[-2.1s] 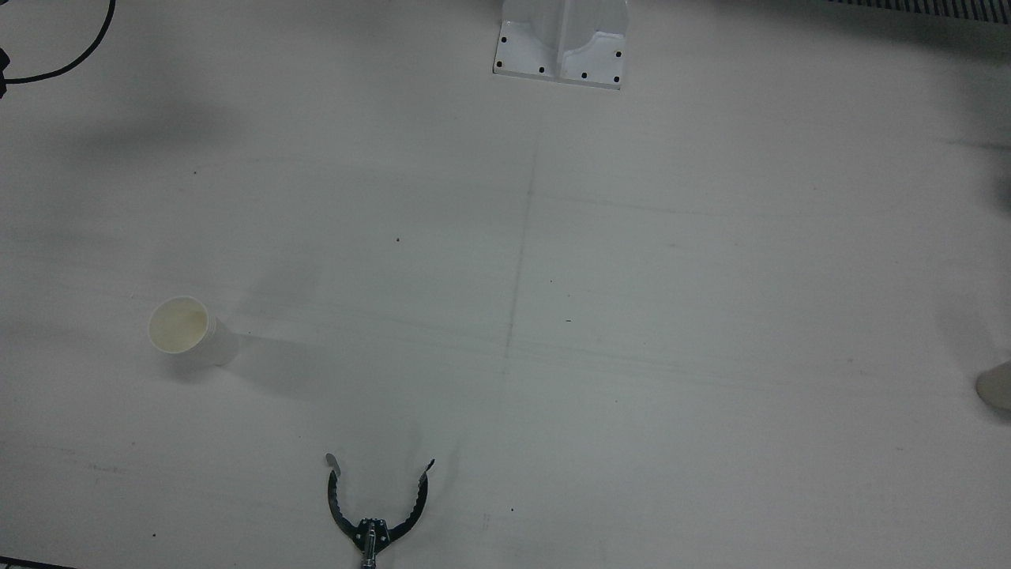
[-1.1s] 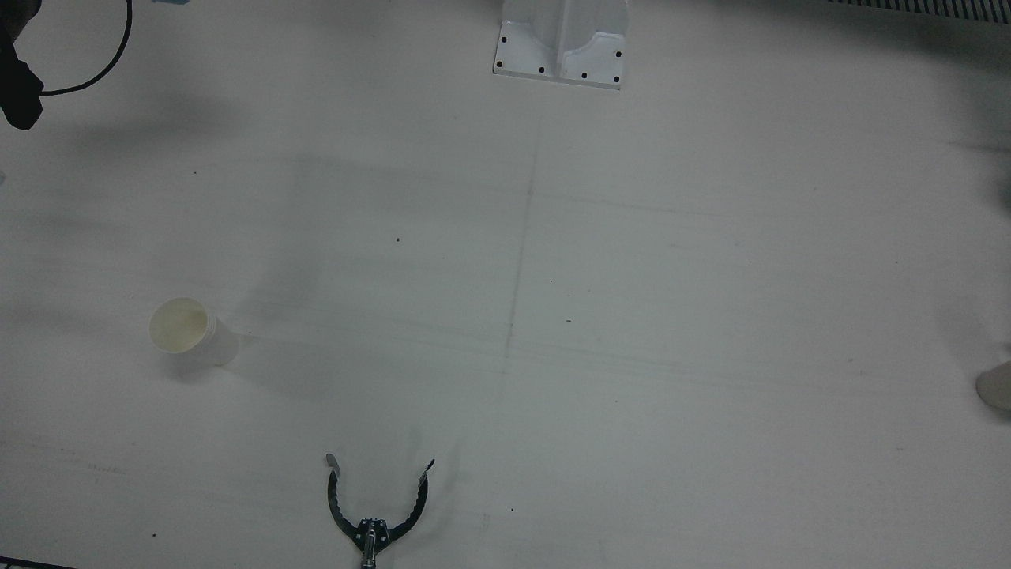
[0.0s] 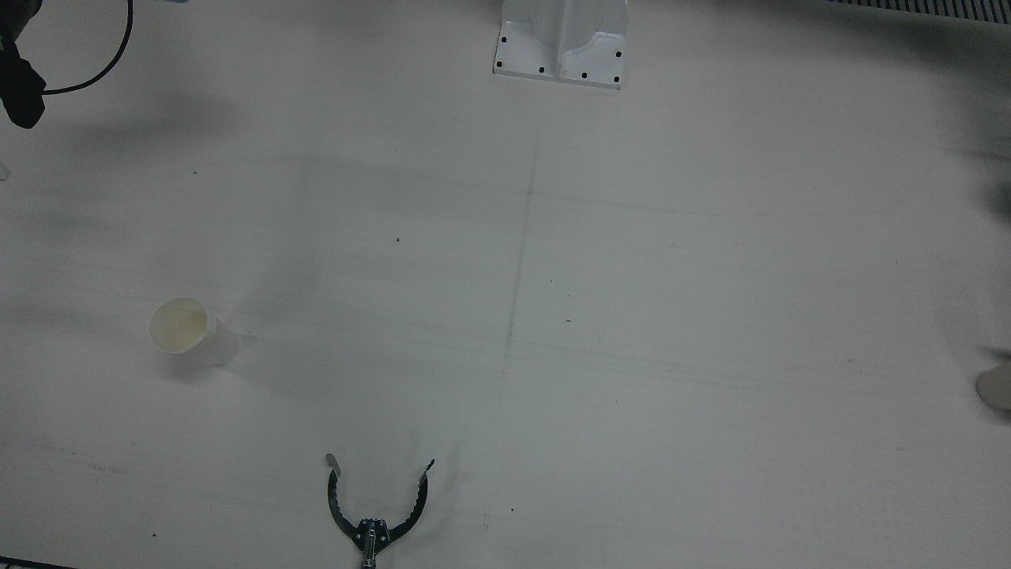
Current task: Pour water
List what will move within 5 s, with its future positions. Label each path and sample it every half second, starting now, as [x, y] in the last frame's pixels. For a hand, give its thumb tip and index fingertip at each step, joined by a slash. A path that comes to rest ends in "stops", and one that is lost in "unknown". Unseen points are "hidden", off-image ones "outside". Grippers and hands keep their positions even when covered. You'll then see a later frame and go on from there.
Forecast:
left robot hand: outside outside outside outside outside outside outside outside outside [188, 286]/[107, 381] [200, 297]/[130, 385]

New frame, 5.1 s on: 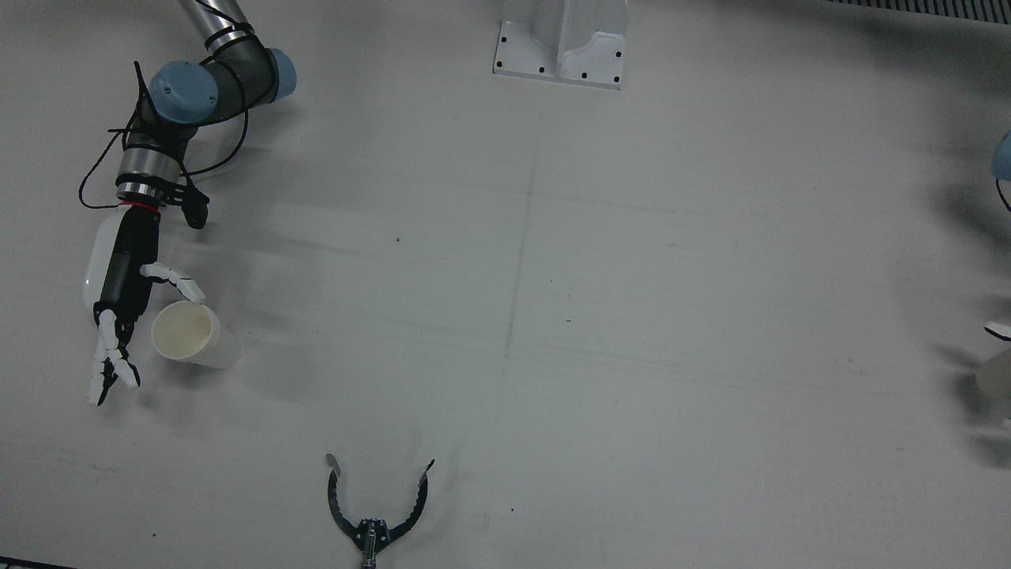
white paper cup: [196, 335] [200, 332] [207, 327] [218, 309] [207, 287] [254, 241] [308, 192] [363, 143] [375, 110] [385, 79] [395, 49]
beige cup: [1006, 373] [1006, 373] [1007, 373] [1006, 370] [998, 364] [897, 334] [786, 300] [674, 266] [666, 264] stops
left robot hand: [204, 300]/[137, 386] [227, 302]/[169, 383] [248, 302]/[203, 373] [253, 289]/[232, 335] [244, 272]/[226, 315] [303, 225]/[277, 270] [369, 174]/[335, 221] [436, 124]/[392, 173] [451, 101]/[406, 138] [461, 81]/[417, 105] [472, 61]/[428, 72]
right robot hand: [984, 326]/[1009, 395] [984, 326]/[1009, 395] [985, 325]/[1009, 395] [983, 322]/[1007, 392] [965, 317]/[992, 385] [874, 289]/[882, 351] [775, 260]/[760, 313] [675, 230]/[639, 276] [665, 228]/[628, 273] stops

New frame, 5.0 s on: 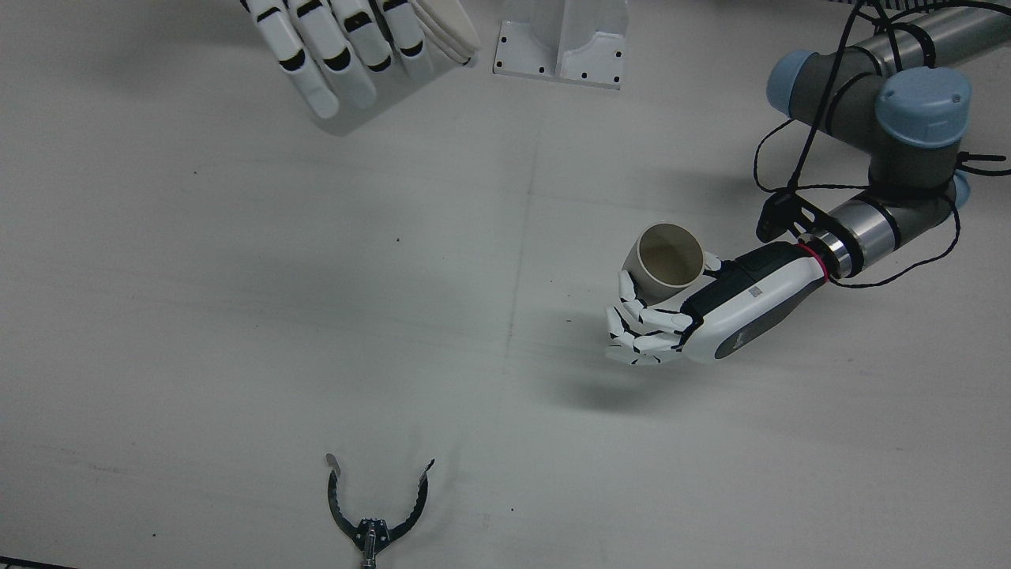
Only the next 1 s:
beige cup: [663, 264] [805, 316] [923, 359]
right robot hand: [659, 229]/[624, 273] [783, 273]/[769, 332] [885, 310]/[888, 379]

